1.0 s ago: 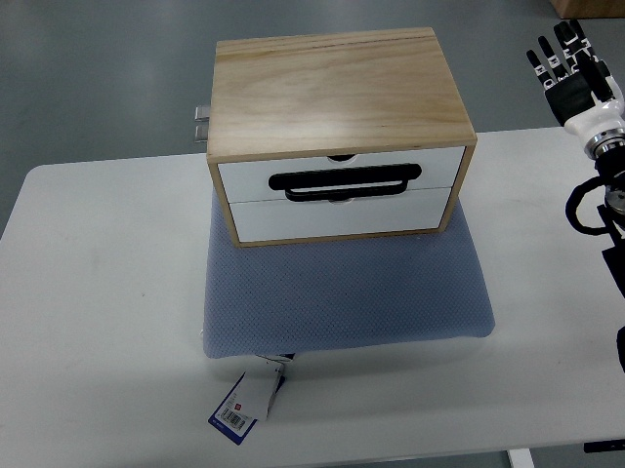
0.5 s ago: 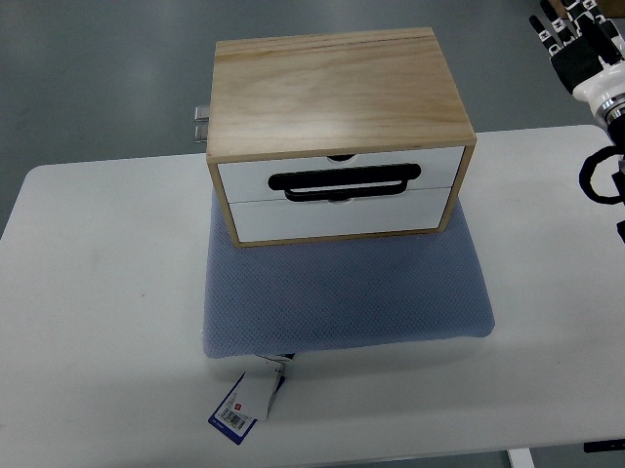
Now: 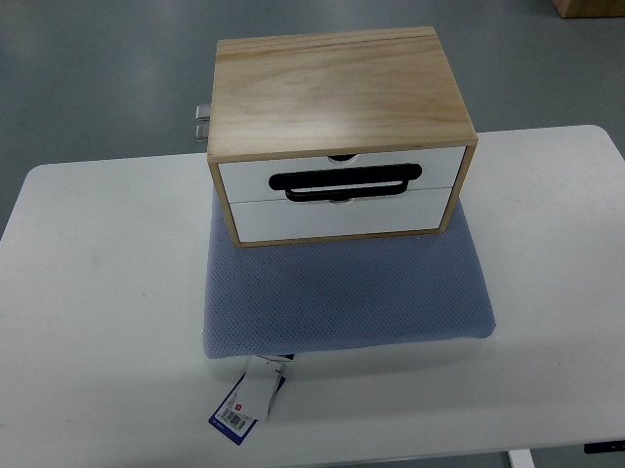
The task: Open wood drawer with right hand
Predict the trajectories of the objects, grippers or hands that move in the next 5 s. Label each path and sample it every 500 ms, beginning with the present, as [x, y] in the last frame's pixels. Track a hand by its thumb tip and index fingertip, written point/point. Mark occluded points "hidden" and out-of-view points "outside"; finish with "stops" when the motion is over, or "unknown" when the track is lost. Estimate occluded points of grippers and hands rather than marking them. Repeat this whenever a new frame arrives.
white-front wooden drawer with black handle: [341, 175] [341, 175] [341, 175] [341, 175] [341, 175] [342, 180] [345, 195] [350, 209] stops
right robot hand: outside [327, 49]/[314, 0] [284, 178]/[274, 119] [293, 221]/[283, 164] [325, 228]/[312, 174] [345, 248]/[328, 195] [359, 284]/[330, 233] [375, 314]/[335, 260] [379, 310]/[332, 248] [377, 37]/[367, 0] outside

